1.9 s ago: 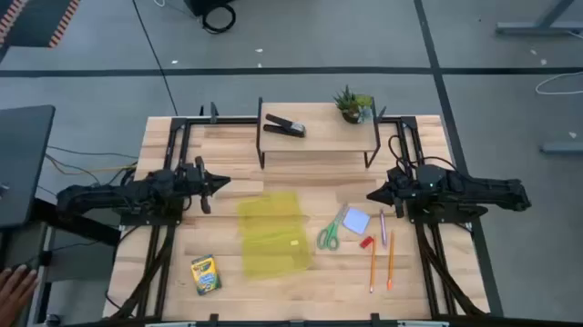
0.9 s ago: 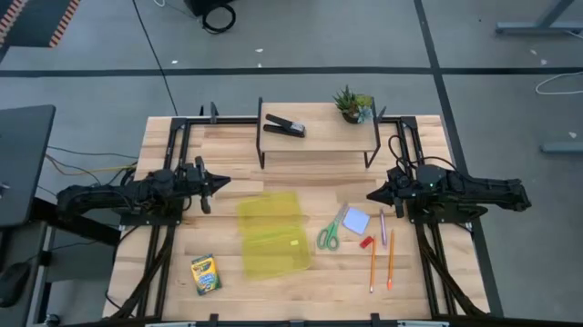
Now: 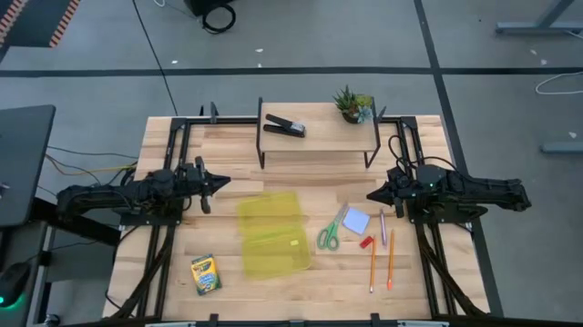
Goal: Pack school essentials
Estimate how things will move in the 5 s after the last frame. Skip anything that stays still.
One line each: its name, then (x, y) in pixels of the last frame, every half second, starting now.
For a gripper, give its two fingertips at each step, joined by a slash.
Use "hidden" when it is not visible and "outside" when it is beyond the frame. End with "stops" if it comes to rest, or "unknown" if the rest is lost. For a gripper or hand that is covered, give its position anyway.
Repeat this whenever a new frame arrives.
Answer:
robot's left gripper: (230, 178)/(230, 180) (229, 176)/(230, 178) (223, 161)/(224, 162) (222, 158)/(222, 159) (219, 154)/(219, 154) stops
robot's right gripper: (367, 197)/(367, 197) (367, 197)/(367, 197) (375, 157)/(375, 157) (374, 158)/(374, 158) (357, 182)/(357, 182) (342, 192)/(342, 192) (327, 195)/(327, 195) (332, 221)/(331, 215) (336, 234)/(334, 226) (329, 233)/(323, 222) (337, 233)/(328, 223)

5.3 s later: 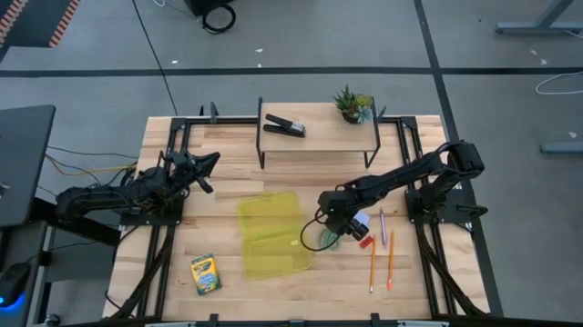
green-handled scissors: (332, 230) (332, 230) (332, 230) (332, 230) (332, 230) (331, 230) (329, 230) (327, 228) (327, 224) (320, 228) (297, 232)
robot's right gripper: (340, 233)/(330, 224) (339, 231)/(330, 221) (336, 231)/(323, 219) (341, 230)/(327, 220) (338, 231)/(325, 222) (337, 234)/(326, 228) (332, 233)/(325, 229) (331, 232)/(324, 227) (330, 228)/(324, 223) (323, 237)/(318, 231) (300, 236)/(297, 228)

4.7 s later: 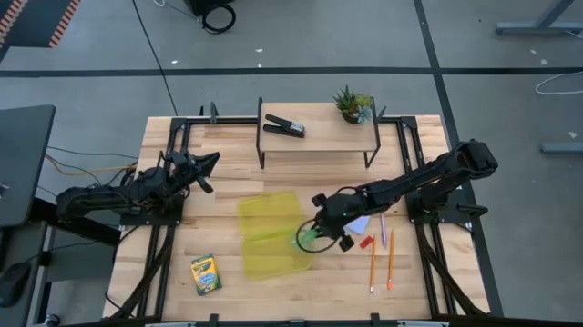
green-handled scissors: (315, 232) (284, 233) (272, 240) (268, 244) (269, 247) stops
robot's right gripper: (315, 236)/(311, 229) (285, 237)/(283, 228) (265, 245)/(264, 237) (269, 252)/(269, 244) (273, 252)/(272, 245) (273, 253)/(271, 242) (273, 247)/(272, 235) (298, 242)/(297, 231) (346, 236)/(345, 225) (366, 246)/(363, 235) (361, 242)/(360, 229)

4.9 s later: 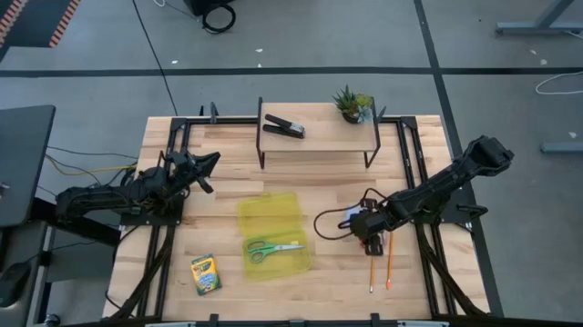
robot's right gripper: (360, 240)/(359, 228) (367, 251)/(361, 237) (377, 262)/(368, 250) (383, 269)/(369, 261) (383, 269)/(370, 262) (381, 270)/(370, 264) (377, 267)/(375, 266) (376, 267)/(375, 267) (371, 271)/(370, 271) (373, 277)/(369, 275) (365, 285)/(358, 281)

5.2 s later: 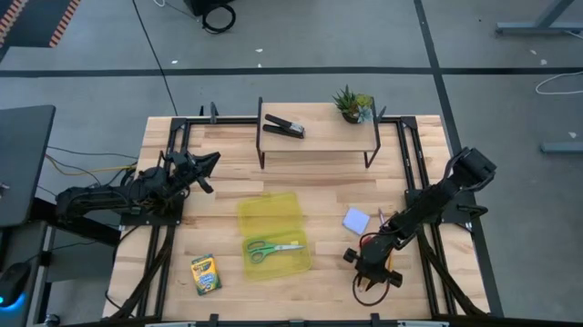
orange pencil with white eraser: (371, 263) (371, 263) (371, 263) (371, 263) (370, 263) (370, 263) (368, 262) (358, 261) (335, 256) (306, 256) (278, 256)
robot's right gripper: (366, 291)/(359, 287) (364, 284)/(358, 280) (368, 283)/(362, 280) (370, 281)/(363, 278) (365, 280)/(362, 279) (364, 280)/(363, 279) (361, 279)/(360, 278) (352, 282)/(351, 281) (324, 270)/(322, 269) (291, 269)/(290, 268) (261, 268)/(260, 267)

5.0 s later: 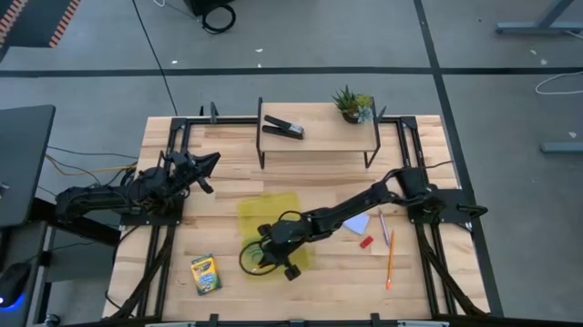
orange pencil with red eraser cap: (391, 261) (391, 261) (391, 261) (391, 261) (391, 261) (391, 261) (391, 261) (391, 261) (388, 261) (375, 263) (363, 263)
robot's right gripper: (261, 268)/(260, 267) (258, 270)/(258, 269) (265, 274)/(262, 267) (285, 273)/(280, 269) (343, 269)/(338, 266) (393, 284)/(383, 281) (392, 283)/(383, 280) (393, 280)/(383, 277) (387, 284)/(381, 282) (364, 284)/(362, 283) (353, 282)/(351, 281)

